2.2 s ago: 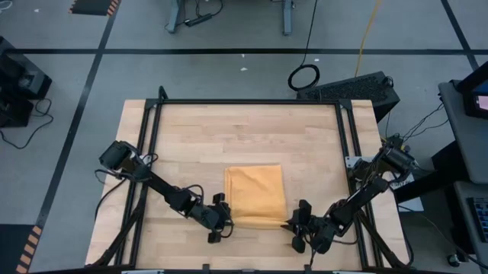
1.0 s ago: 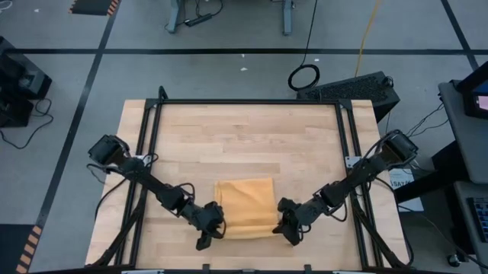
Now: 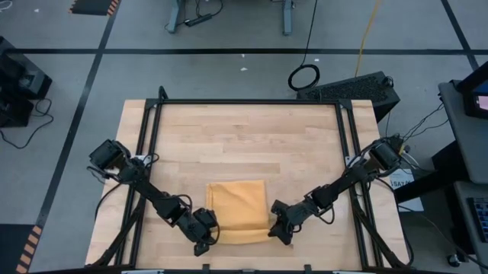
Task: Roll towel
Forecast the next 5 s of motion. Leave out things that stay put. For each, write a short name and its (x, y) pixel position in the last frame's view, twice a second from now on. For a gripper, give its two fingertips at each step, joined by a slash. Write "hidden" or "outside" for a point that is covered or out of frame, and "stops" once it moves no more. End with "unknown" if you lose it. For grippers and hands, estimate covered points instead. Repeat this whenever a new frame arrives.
robot's left gripper: (213, 239)/(213, 242) (214, 238)/(215, 241) (215, 239)/(216, 242) (215, 239)/(216, 242) (216, 239)/(216, 242) (216, 238)/(216, 240) (216, 241)/(216, 243) (218, 241)/(218, 243) (216, 240)/(217, 241) (217, 236)/(218, 240) (210, 229)/(211, 240)
robot's right gripper: (268, 234)/(269, 232) (274, 240)/(274, 235) (269, 256)/(265, 240) (258, 244)/(257, 229) (255, 237)/(255, 222) (259, 239)/(258, 223) (265, 259)/(261, 242) (255, 247)/(252, 232) (251, 237)/(249, 221) stops

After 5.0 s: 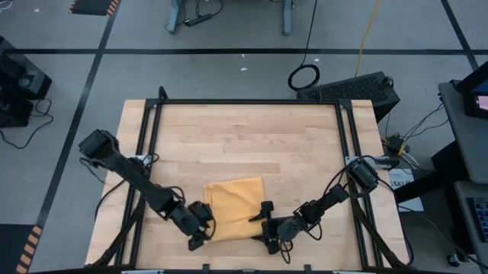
robot's left gripper: (210, 229)/(211, 240) (218, 230)/(216, 244) (220, 229)/(220, 243) (220, 223)/(221, 236) (218, 220)/(218, 242) (218, 220)/(219, 240) (219, 226)/(219, 232) (218, 230)/(218, 234) (215, 231)/(215, 236) (214, 223)/(216, 238) (207, 216)/(208, 239)
robot's right gripper: (251, 235)/(249, 219) (251, 234)/(250, 219) (251, 234)/(250, 218) (251, 234)/(250, 218) (251, 234)/(250, 218) (251, 234)/(250, 218) (250, 233)/(250, 218) (250, 231)/(250, 230) (248, 230)/(248, 230) stops

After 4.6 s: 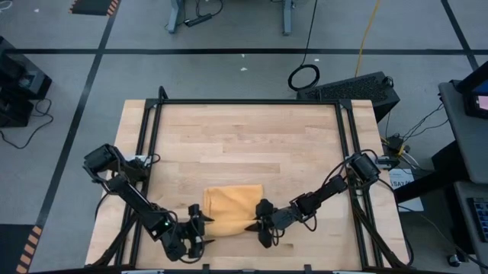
robot's left gripper: (214, 222)/(215, 240) (209, 220)/(209, 243) (216, 225)/(216, 245) (219, 216)/(220, 235) (219, 218)/(220, 231) (219, 225)/(220, 226) (221, 224)/(221, 225) (220, 231)/(221, 233) (220, 234)/(220, 235) (218, 233)/(218, 237) (205, 221)/(207, 241)
robot's right gripper: (247, 230)/(247, 229) (246, 231)/(246, 230) (246, 230)/(247, 229) (246, 229)/(247, 229) (246, 229)/(247, 229) (251, 234)/(252, 227) (269, 235)/(269, 215) (264, 246)/(264, 228) (254, 238)/(254, 227) (250, 229)/(250, 228) (249, 229)/(249, 228)

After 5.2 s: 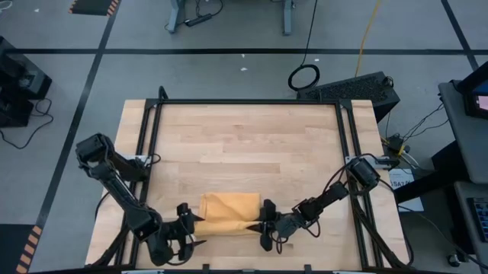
robot's left gripper: (206, 219)/(207, 240) (208, 226)/(208, 248) (209, 218)/(210, 238) (208, 211)/(208, 230) (209, 208)/(209, 227) (209, 211)/(209, 225) (209, 214)/(209, 225) stops
robot's right gripper: (248, 228)/(248, 227) (247, 225)/(247, 224) (248, 224)/(248, 224) (248, 224)/(248, 224) (248, 224)/(248, 224) (249, 230)/(251, 224) (270, 243)/(270, 226) (264, 241)/(265, 224) (248, 231)/(249, 214) (247, 233)/(249, 216) (246, 228)/(248, 212)

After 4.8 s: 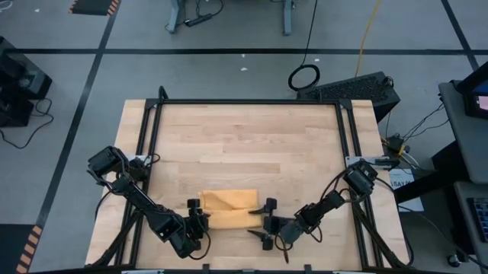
robot's left gripper: (209, 216)/(210, 226) (209, 216)/(210, 226) (209, 216)/(210, 226) (209, 216)/(210, 226) (209, 217)/(210, 227) (208, 217)/(209, 227) (206, 216)/(207, 226) (197, 217)/(198, 228) (203, 221)/(204, 242) (203, 214)/(205, 233) (201, 215)/(203, 229)

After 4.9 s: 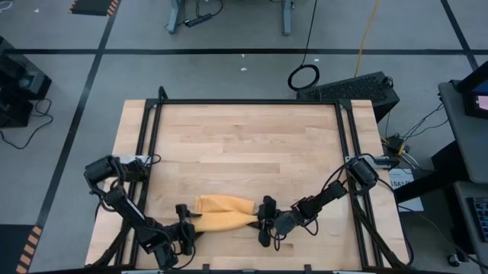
robot's left gripper: (202, 214)/(204, 230) (203, 222)/(203, 224) (207, 225)/(207, 227) (210, 223)/(211, 225) (210, 222)/(211, 225) (210, 224)/(211, 226) (209, 222)/(210, 225) (205, 225)/(206, 227) (202, 222)/(203, 224) stops
robot's right gripper: (248, 226)/(248, 222) (248, 228)/(249, 225) (252, 233)/(254, 226) (267, 229)/(268, 214) (255, 238)/(254, 223) (251, 229)/(250, 214) (246, 222)/(244, 208) (250, 222)/(248, 208) (246, 216)/(244, 202) (243, 212)/(240, 198) (248, 216)/(245, 202)

